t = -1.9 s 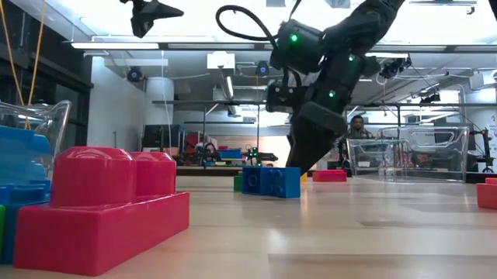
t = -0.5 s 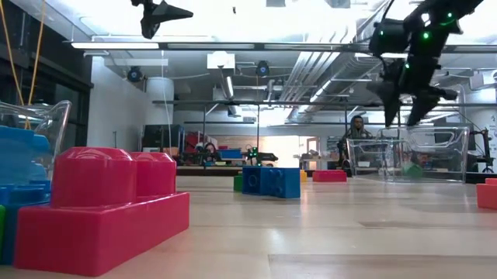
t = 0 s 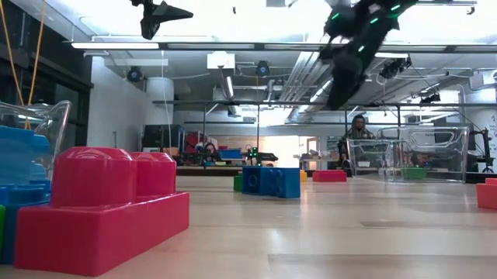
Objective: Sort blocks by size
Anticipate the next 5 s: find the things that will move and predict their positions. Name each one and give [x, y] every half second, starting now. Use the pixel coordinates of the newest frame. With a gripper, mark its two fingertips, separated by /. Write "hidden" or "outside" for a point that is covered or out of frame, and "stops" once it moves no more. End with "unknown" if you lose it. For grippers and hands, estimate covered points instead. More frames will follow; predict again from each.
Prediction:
small red block: [329, 176] [329, 176] [327, 152] [374, 160] [419, 171] stops
small yellow block: [298, 176] [298, 176] [298, 176] [298, 176] [298, 176] [298, 176] hidden hidden hidden [310, 162] [340, 128]
robot's right gripper: [328, 110]/[331, 113] [336, 183]/[324, 179] [330, 173]/[327, 171] [377, 126]/[386, 123] [337, 118]/[356, 125] [291, 173]/[313, 177] [289, 168]/[311, 170] [267, 155]/[289, 162] [276, 179]/[299, 181] [287, 184]/[306, 184] [314, 145]/[323, 143]

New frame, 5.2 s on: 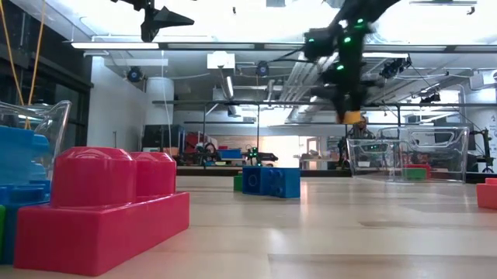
small yellow block: [349, 117] [384, 124] [391, 174] stops
small red block: hidden hidden hidden hidden hidden hidden [214, 151] [302, 105] [370, 100] [380, 156] [385, 172]
robot's left gripper: [195, 23]/[199, 1] [195, 22]/outside [197, 60]/[207, 45] [160, 152]/[173, 154] [162, 163]/[175, 165] [158, 178]/[172, 180] [204, 169]/[211, 167] [303, 106]/[308, 99] [369, 98]/[374, 90] [368, 126]/[383, 110] [321, 95]/[332, 77]
robot's right gripper: [343, 126]/[351, 123] [377, 125]/[391, 121] [366, 115]/[389, 112] [356, 99]/[379, 100] [342, 89]/[365, 92] [337, 85]/[361, 89] [350, 80]/[373, 82] [337, 25]/[359, 41] [334, 27]/[357, 43] [333, 26]/[355, 42] [377, 69]/[405, 69]

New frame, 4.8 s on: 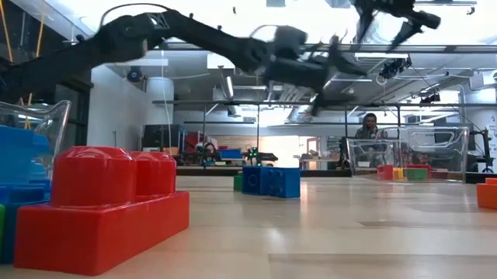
small green block: [415, 174] [415, 174] [415, 174] [401, 174] [394, 174] [393, 174] [387, 174] stops
small red block: [418, 171] [418, 171] [418, 171] [399, 171] [390, 171] stops
small yellow block: [391, 174] [391, 174] [391, 174] [378, 174] [371, 174] [370, 174] [366, 174] stops
small red block: [385, 172] [385, 172] [385, 172] [371, 172] [365, 172] [363, 172] [357, 172] stops
clear plastic bin: [407, 155] [407, 155] [407, 155] [391, 154] [383, 154] stops
robot's left gripper: [358, 99]/[368, 76] [277, 34]/[285, 14] outside outside outside outside outside [169, 85]/[186, 77] [117, 161]/[140, 163] [117, 180]/[137, 183] [199, 141]/[206, 136]
robot's right gripper: [357, 49]/[385, 56] [382, 138]/[386, 138] [366, 158]/[366, 158] [347, 157]/[347, 157] [395, 143]/[395, 143] [378, 140]/[378, 140] [354, 136]/[354, 136] [374, 74]/[374, 74] [384, 93]/[384, 93] [379, 101]/[379, 101] [333, 36]/[333, 36]

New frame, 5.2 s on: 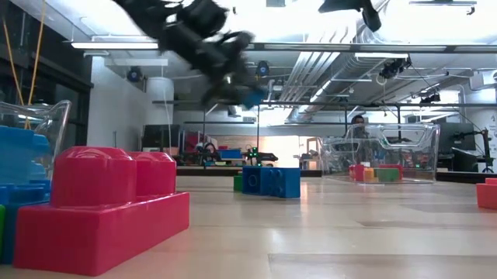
small green block: [387, 174] [395, 174] [404, 174] stops
small blue block: [253, 98] [314, 129] [375, 161] [390, 169] [394, 172] stops
small orange block: hidden hidden hidden hidden hidden hidden hidden hidden [300, 81] [353, 119] [367, 169]
robot's left gripper: [255, 105]/[260, 98] [345, 105]/[351, 99] [307, 102]/[325, 84] [201, 123]/[218, 117] [153, 154]/[148, 160] [145, 175]/[132, 180] [139, 179]/[131, 180] [168, 180]/[168, 179] [304, 67]/[308, 58] [358, 97]/[364, 88] [323, 108]/[340, 89]
robot's right gripper: [318, 14]/[318, 14] outside outside [311, 0]/[311, 0] [306, 14]/[306, 14] [294, 26]/[294, 26] [292, 23]/[292, 23] [293, 17]/[293, 17] outside stops

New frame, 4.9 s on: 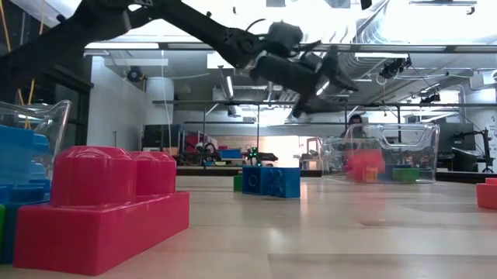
small orange block: [365, 164] [368, 174] stops
robot's left gripper: [340, 110]/[356, 91] [196, 127]/[214, 127] [140, 153]/[153, 157] [156, 139]/[156, 139] [147, 146]/[147, 146] [143, 164]/[143, 164] [146, 167]/[146, 167] [163, 171]/[163, 171] [173, 165]/[173, 165] [183, 124]/[182, 123] [180, 139]/[163, 140]
robot's right gripper: outside outside outside outside [306, 3]/[306, 3] [306, 3]/[306, 3] [306, 3]/[306, 3] [306, 4]/[306, 4] [308, 8]/[308, 8] [308, 8]/[308, 9] [301, 20]/[301, 20]

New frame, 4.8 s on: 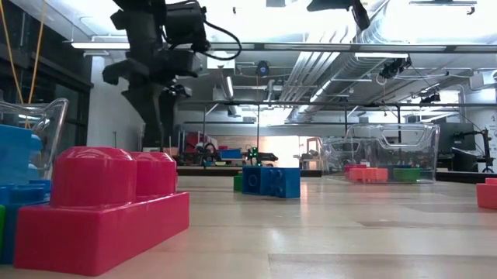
small red block: hidden hidden hidden hidden hidden [360, 108] [375, 144] [385, 172] stops
robot's left gripper: [170, 134]/[158, 133] [176, 151]/[156, 152] [171, 178]/[148, 181] [170, 186]/[159, 188] [261, 124]/[262, 122] [357, 105]/[362, 102] [339, 113]/[357, 103] [270, 76]/[281, 60] [184, 22]/outside [172, 23]/outside [171, 27]/[176, 0]
robot's right gripper: [306, 11]/[306, 11] [297, 25]/[297, 25] [297, 22]/[297, 22] outside outside outside outside [316, 15]/[319, 20] [248, 96]/[268, 109] [234, 154]/[261, 156] [243, 189]/[270, 186]

